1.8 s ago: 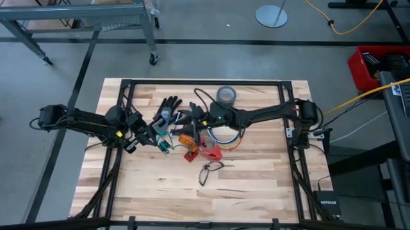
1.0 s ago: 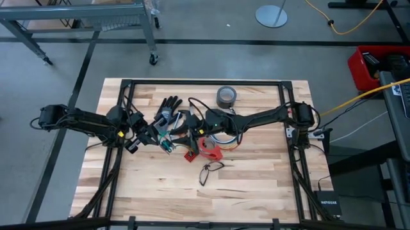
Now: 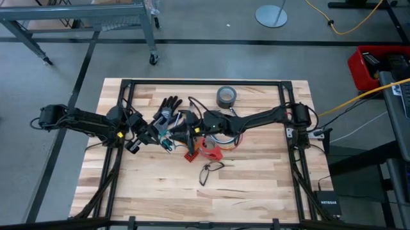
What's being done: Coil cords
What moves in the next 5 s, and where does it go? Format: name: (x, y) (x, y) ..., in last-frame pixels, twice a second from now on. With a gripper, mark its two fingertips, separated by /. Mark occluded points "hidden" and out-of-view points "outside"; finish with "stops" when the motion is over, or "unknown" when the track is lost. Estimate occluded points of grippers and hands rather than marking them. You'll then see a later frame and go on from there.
black wire spool: (167, 144) (167, 140) (167, 135) (166, 132) (163, 136) (160, 140) (160, 132) (159, 145) (151, 160) (151, 160) (166, 141)
green cord: (169, 141) (172, 144) (176, 146) (178, 145) (175, 136) (172, 127) (179, 135) (187, 149) (171, 135) (174, 129) (188, 135)
robot's left gripper: (159, 144)/(159, 144) (158, 144)/(158, 144) (158, 133)/(158, 133) (159, 127)/(159, 127) (159, 125)/(159, 125) (153, 142)/(153, 142) (157, 122)/(157, 122) (152, 142)/(152, 142) (145, 157)/(145, 157) (142, 156)/(142, 156) (164, 132)/(164, 132)
robot's right gripper: (169, 137)/(169, 130) (169, 139)/(169, 138) (177, 152)/(177, 152) (180, 156)/(180, 156) (183, 146)/(183, 145) (181, 117)/(181, 117) (186, 150)/(186, 150) (191, 152)/(191, 151) (185, 113)/(185, 112) (191, 111)/(191, 111) (194, 143)/(194, 143)

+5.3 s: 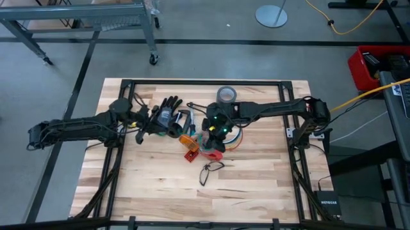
black wire spool: (174, 130) (171, 137) (169, 142) (170, 145) (172, 146) (175, 147) (177, 146) (177, 146) (177, 148) (182, 134) (197, 117)
green cord: (195, 139) (186, 141) (178, 143) (177, 149) (178, 155) (181, 155) (182, 155) (183, 155) (183, 155) (188, 145) (198, 134)
robot's left gripper: (167, 130)/(167, 130) (165, 139)/(165, 139) (165, 141)/(165, 141) (163, 143)/(163, 143) (166, 144)/(166, 144) (170, 145)/(170, 145) (173, 143)/(173, 143) (173, 143)/(173, 143) (173, 139)/(170, 142) (164, 141)/(161, 144) (173, 135)/(171, 139)
robot's right gripper: (205, 149)/(205, 149) (200, 147)/(200, 143) (188, 140)/(187, 134) (181, 143)/(181, 139) (177, 141)/(177, 137) (178, 142)/(178, 138) (179, 145)/(180, 141) (180, 145)/(180, 144) (180, 145)/(180, 145) (183, 139)/(183, 139) (211, 104)/(211, 103)

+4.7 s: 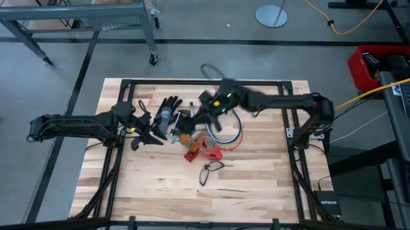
black wire spool: (185, 124) (205, 113) (224, 101) (241, 93) (241, 95) (241, 95) (246, 91) (260, 74) (269, 67) (273, 65) (255, 73)
green cord: (191, 137) (203, 133) (214, 128) (224, 123) (224, 123) (224, 126) (227, 122) (236, 105) (239, 101) (240, 105) (234, 117)
robot's left gripper: (167, 140)/(164, 144) (180, 125)/(179, 130) (210, 121)/(210, 125) (219, 122)/(218, 127) (219, 122)/(219, 127) (219, 123)/(219, 128) (218, 121)/(218, 123) (214, 115)/(214, 115) (213, 119)/(213, 119) (214, 117)/(215, 121) (220, 109)/(220, 114)
robot's right gripper: (188, 123)/(188, 123) (228, 93)/(228, 92) (247, 86)/(247, 85) (246, 92)/(246, 92) (246, 94)/(246, 93) (246, 94)/(246, 94) (246, 96)/(246, 96) (262, 76)/(262, 76) (280, 64)/(280, 64) (278, 65)/(279, 65) (259, 76)/(259, 75)

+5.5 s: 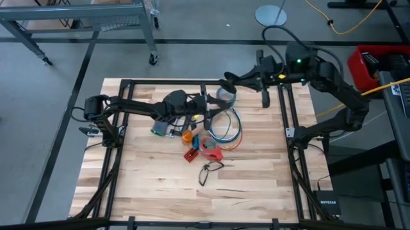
black wire spool: (229, 83) (227, 86) (257, 106) (260, 111) (245, 109) (236, 109) (235, 109) (236, 108) stops
green cord: (225, 124) (222, 125) (231, 130) (230, 132) (224, 133) stops
robot's left gripper: (226, 101)/(227, 107) (225, 99)/(226, 104) (225, 102)/(225, 107) (225, 106)/(225, 111) (229, 112)/(230, 117) (233, 111)/(234, 116) (233, 112)/(233, 116) (233, 114)/(233, 114) (233, 114)/(233, 114) (231, 117)/(231, 118) (231, 114)/(232, 120)
robot's right gripper: (235, 82)/(235, 82) (232, 85)/(232, 85) (271, 103)/(271, 103) (263, 116)/(263, 115) (249, 108)/(249, 107) (237, 109)/(237, 109) (238, 108)/(238, 108) (240, 107)/(240, 106) stops

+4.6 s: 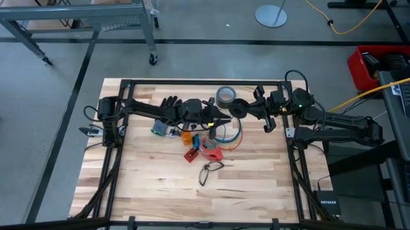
black wire spool: (239, 109) (239, 108) (239, 107) (236, 106) (238, 110) (239, 117) (240, 117) (236, 113) (228, 105) (223, 101) (229, 99)
robot's left gripper: (231, 117)/(231, 120) (231, 114)/(232, 119) (232, 113)/(232, 118) (232, 112)/(233, 117) (231, 115)/(231, 116) (226, 117)/(226, 117) (224, 111)/(224, 111) (224, 117)/(224, 117) (225, 121)/(225, 121) (225, 120)/(225, 120) (225, 123)/(225, 126)
robot's right gripper: (243, 108)/(242, 108) (243, 108)/(243, 107) (244, 105)/(244, 105) (240, 106)/(240, 105) (241, 108)/(241, 107) (244, 116)/(244, 116) (243, 121)/(243, 121) (237, 117)/(237, 117) (228, 103)/(228, 102) (224, 102)/(224, 102) (233, 97)/(233, 97)

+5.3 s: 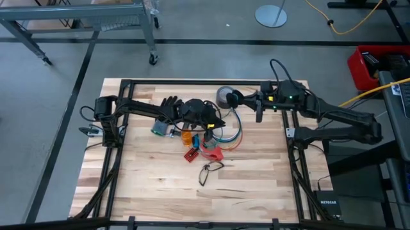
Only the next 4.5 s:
black wire spool: (234, 99) (237, 101) (239, 105) (238, 112) (237, 119) (227, 109) (222, 103) (225, 107) (229, 103) (231, 104)
robot's left gripper: (225, 124)/(225, 125) (225, 123)/(225, 125) (225, 124)/(225, 124) (222, 114)/(222, 114) (221, 112)/(221, 112) (223, 118)/(223, 118) (224, 122)/(224, 122) (225, 124)/(225, 124) (228, 121)/(228, 123) (228, 122)/(228, 125)
robot's right gripper: (238, 99)/(238, 99) (243, 101)/(243, 101) (245, 108)/(245, 108) (246, 122)/(246, 122) (239, 119)/(239, 119) (229, 109)/(229, 109) (221, 100)/(221, 100) (229, 105)/(229, 105) (234, 102)/(234, 102) (234, 103)/(234, 103)

